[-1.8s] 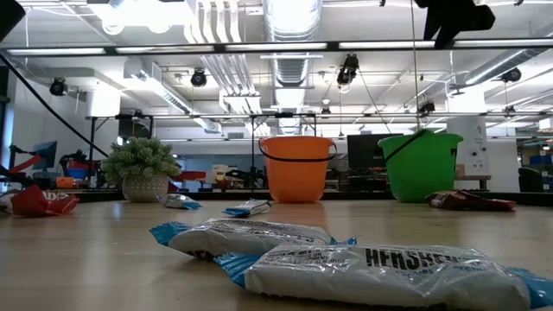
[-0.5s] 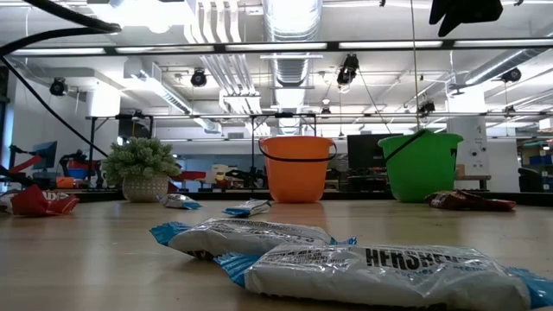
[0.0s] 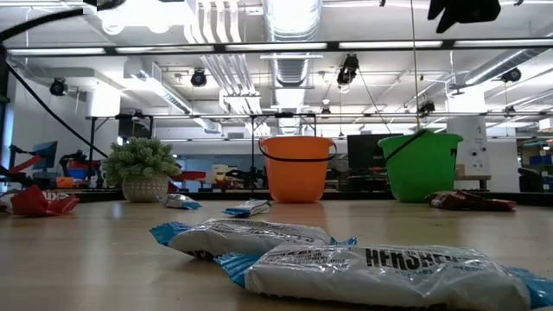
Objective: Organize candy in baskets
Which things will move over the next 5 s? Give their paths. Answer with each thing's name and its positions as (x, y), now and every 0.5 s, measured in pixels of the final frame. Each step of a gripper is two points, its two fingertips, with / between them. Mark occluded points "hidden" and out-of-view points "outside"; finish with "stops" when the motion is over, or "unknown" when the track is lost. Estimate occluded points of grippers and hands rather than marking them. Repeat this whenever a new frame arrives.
robot's right gripper: (432, 21)/(439, 32) outside outside outside outside outside outside outside outside outside outside

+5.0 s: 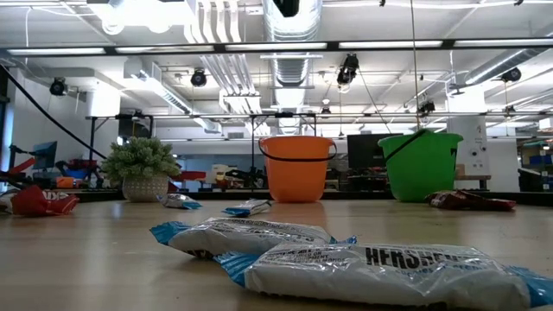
dark brown wrapped candy bar: hidden hidden hidden (486, 2) hidden hidden hidden (493, 19) (461, 35) (429, 53) (418, 75)
robot's left gripper: outside outside outside outside outside outside outside outside outside (186, 11)/(194, 8) (171, 30)/(179, 32)
robot's right gripper: outside outside/(293, 0) outside outside outside outside outside (504, 10)/(504, 11) (449, 37)/(449, 37) (415, 48)/(416, 48) (408, 78)/(408, 78)

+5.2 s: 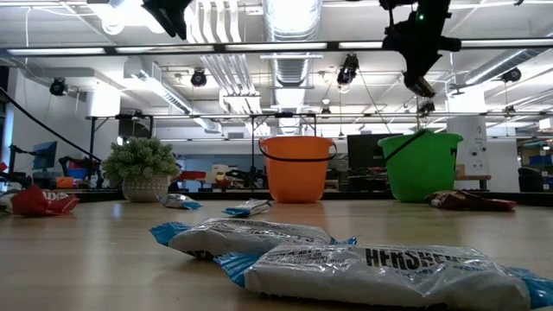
dark brown wrapped candy bar: (419, 85) (417, 91) (398, 133) hidden hidden hidden hidden hidden hidden hidden hidden
robot's left gripper: (175, 35)/(184, 38) (181, 60)/(187, 66) (178, 29)/(188, 33) (171, 23)/(178, 27) (167, 20)/(175, 26) (167, 16)/(174, 20) (156, 5)/(162, 9) (154, 3)/(160, 6) stops
robot's right gripper: (412, 85)/(412, 85) (410, 89)/(410, 89) (402, 97)/(408, 98) (412, 88)/(421, 89) (443, 64)/(451, 67) (472, 83)/(485, 85) (471, 122)/(486, 124) (468, 142)/(486, 144) (444, 149)/(467, 152) (433, 177)/(454, 178) (423, 176)/(444, 178)

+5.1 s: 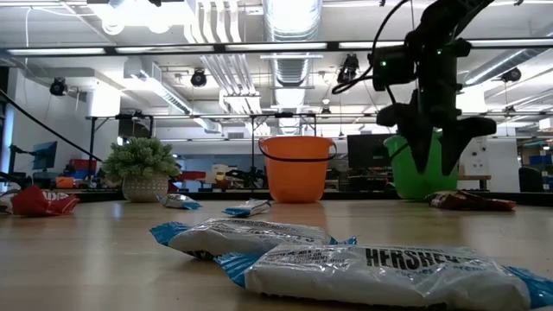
copper-brown wrapped candy bar: (453, 200) (453, 200) (453, 200) (453, 200) (453, 200) (453, 200) (451, 200) (452, 200) (437, 187) (388, 142) (387, 101)
robot's right gripper: (421, 172)/(442, 174) (421, 171)/(442, 173) (423, 174)/(443, 176) (430, 182)/(450, 184) (428, 187)/(449, 188) (429, 187)/(452, 188) (435, 194)/(458, 194) (437, 199)/(452, 199) (438, 195)/(438, 195) (377, 142)/(377, 142) (381, 97)/(381, 97)

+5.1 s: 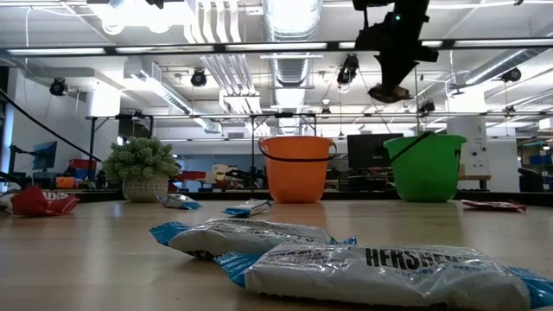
copper-brown wrapped candy bar: (390, 93) (411, 99) hidden hidden hidden hidden hidden hidden hidden hidden hidden
robot's left gripper: (153, 4)/(162, 8) (159, 9)/(167, 14) (160, 9)/(168, 14) outside (175, 1)/outside (184, 14)/(199, 6) outside (159, 29)/(174, 19) (184, 48)/(199, 34) (192, 62)/(208, 51) (174, 60)/(184, 46)
robot's right gripper: (386, 95)/(386, 95) (409, 100)/(409, 100) (419, 105)/(420, 105) (412, 107)/(419, 104) (412, 107)/(419, 104) (412, 107)/(419, 104) (425, 107)/(433, 105) (445, 105)/(452, 103) (446, 102)/(452, 100) (448, 100)/(454, 99) (451, 93)/(457, 92)

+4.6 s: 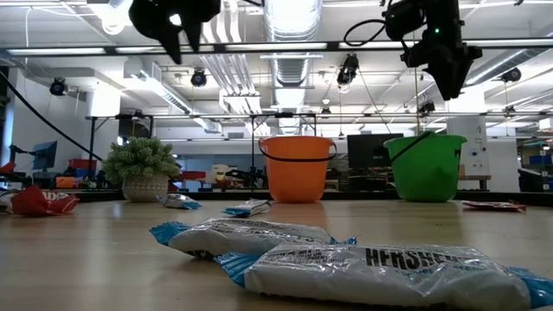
robot's left gripper: (182, 63)/(197, 53) (180, 56)/(190, 39) (171, 39)/(173, 10) (174, 42)/(179, 9) (176, 43)/(181, 10) (180, 40)/(188, 5) (217, 30)/outside (220, 45)/(223, 10) (220, 51)/(219, 12) (228, 69)/(219, 42) (232, 105)/(219, 85)

